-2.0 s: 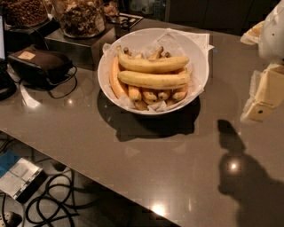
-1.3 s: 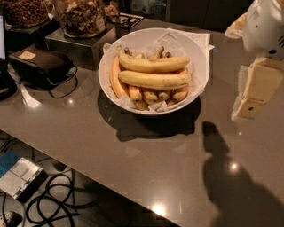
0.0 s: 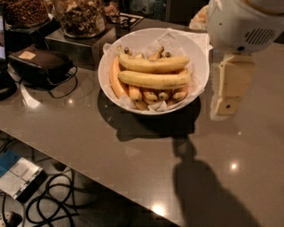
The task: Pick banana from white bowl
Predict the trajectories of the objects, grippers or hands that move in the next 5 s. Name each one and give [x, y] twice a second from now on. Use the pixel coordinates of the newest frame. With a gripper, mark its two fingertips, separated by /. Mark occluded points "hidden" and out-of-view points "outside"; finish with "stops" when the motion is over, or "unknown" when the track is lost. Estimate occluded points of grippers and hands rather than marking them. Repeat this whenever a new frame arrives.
robot gripper: [217, 118]/[194, 28] [212, 117]/[187, 29] [202, 111]/[180, 28] [191, 103]/[175, 31] [183, 96]/[172, 44] [176, 93]/[169, 53] [171, 95]/[164, 54] [169, 92]/[163, 61] [169, 92]/[164, 64] [169, 92]/[164, 67] [168, 94]/[164, 70]

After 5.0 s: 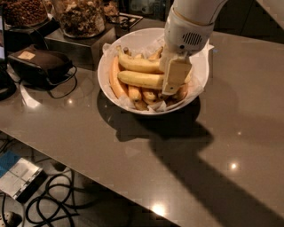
yellow banana: [154, 80] [154, 80] [154, 80] [154, 80] [154, 80] [155, 79] [155, 77] [151, 76] [147, 74] [140, 73] [108, 79]
robot gripper: [168, 94]/[164, 70] [169, 94]/[165, 73] [171, 95]/[168, 74] [172, 93]/[168, 75] [170, 93]/[168, 76] [170, 92]/[168, 76] [169, 89]/[167, 72] [168, 87]/[165, 69] [167, 86]/[163, 66] [161, 85]/[156, 63] [131, 91]/[124, 68]

